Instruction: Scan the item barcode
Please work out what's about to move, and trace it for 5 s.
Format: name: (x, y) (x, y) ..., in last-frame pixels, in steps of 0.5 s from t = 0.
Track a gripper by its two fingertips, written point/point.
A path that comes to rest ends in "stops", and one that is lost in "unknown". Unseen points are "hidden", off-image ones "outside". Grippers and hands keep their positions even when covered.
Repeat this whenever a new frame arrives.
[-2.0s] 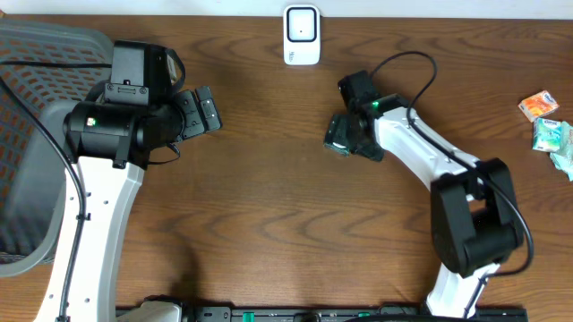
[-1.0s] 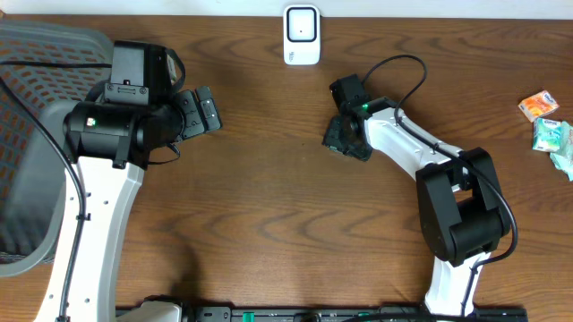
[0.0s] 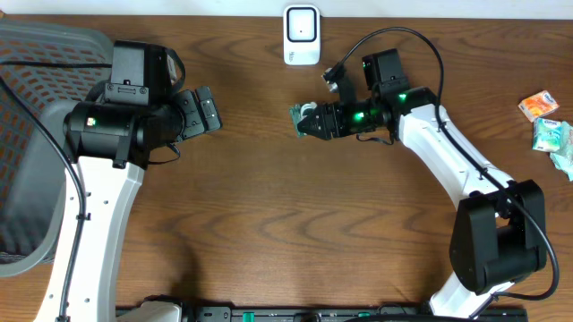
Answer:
small dark green box with round white logo: (303, 119) (310, 129) (328, 141) (346, 153) (352, 156) (352, 156) (352, 156) (351, 155) (345, 152) (327, 142) (316, 138)
robot's right gripper: (300, 128)/(312, 125) (295, 132)/(304, 127) (318, 142)/(333, 136) (346, 156)/(368, 147) (341, 145)/(376, 146) (348, 146)/(381, 170) (338, 142)/(369, 167) (342, 153)/(365, 167) (336, 149)/(357, 156) (323, 146)/(340, 146) (315, 145)/(326, 142)

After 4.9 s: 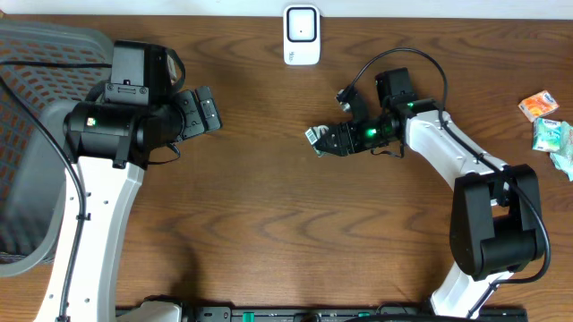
small dark green box with round white logo: (319, 140) (304, 126) (301, 106) (301, 104) (302, 104) (303, 105) (309, 121) hidden hidden hidden hidden
robot's right gripper: (317, 145)/(329, 142) (305, 131)/(312, 126) (303, 110)/(308, 109) (303, 108)/(307, 110) (303, 107)/(307, 110) (303, 107)/(307, 110) (302, 127)/(317, 130) (321, 143)/(341, 142) (321, 149)/(348, 146) (325, 149)/(345, 146) (323, 136)/(343, 133)

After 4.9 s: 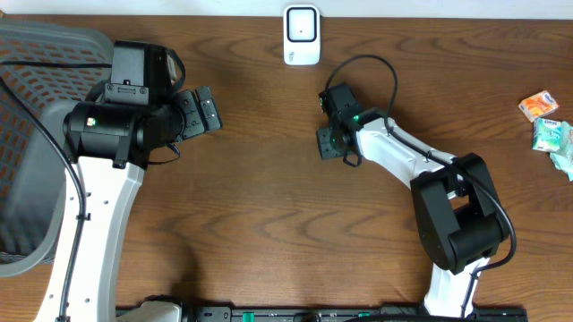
robot's right gripper: (323, 144)/(343, 141) (333, 85)/(354, 80) (332, 46)/(355, 40) (339, 17)/(363, 10) outside (312, 11)/outside (311, 20)/(323, 6) (316, 21)/(328, 7) (336, 16)/(351, 4) (427, 32)/(445, 25) (512, 88)/(534, 87)

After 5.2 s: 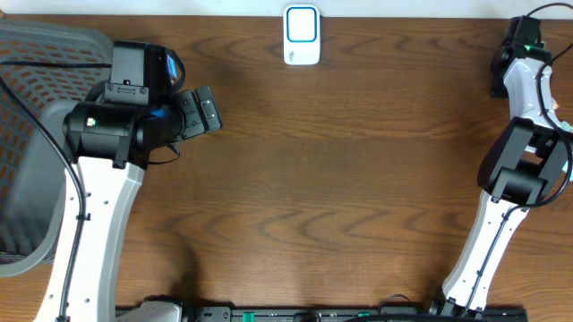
robot's right gripper: (511, 92)/(544, 95) (508, 69)/(550, 82) (527, 5)/(568, 33) (497, 46)/(535, 70) (472, 86)/(515, 106) (488, 140)/(549, 156) (478, 195)/(544, 211) (473, 197)/(538, 211) (456, 187)/(519, 197) (437, 181)/(494, 184) (418, 180)/(470, 174)

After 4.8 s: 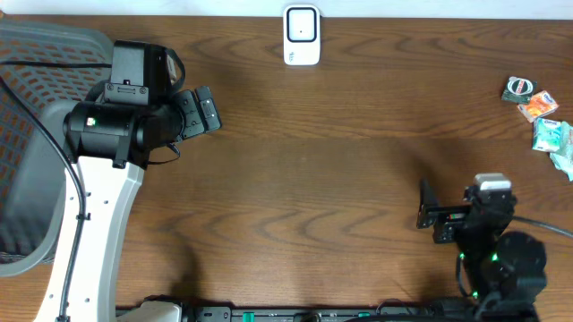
robot's left gripper: (166, 126)/(213, 109) (166, 126)/(213, 109) (166, 126)/(213, 109) (166, 126)/(213, 109) (166, 126)/(213, 109) (166, 126)/(213, 109) (166, 126)/(213, 109) (166, 126)/(213, 109) (166, 127)/(213, 110) (166, 150)/(213, 135) (173, 177)/(218, 170)
robot's right gripper: (425, 181)/(479, 178) (412, 179)/(463, 172) (415, 182)/(465, 177) (414, 184)/(462, 182) stops

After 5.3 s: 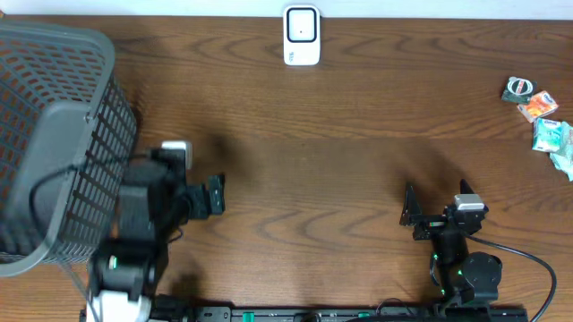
robot's left gripper: (178, 175)/(223, 176) (185, 182)/(228, 188) (180, 187)/(223, 194) (174, 179)/(219, 187) (163, 181)/(209, 186) (159, 182)/(205, 185) (150, 184)/(197, 183) stops

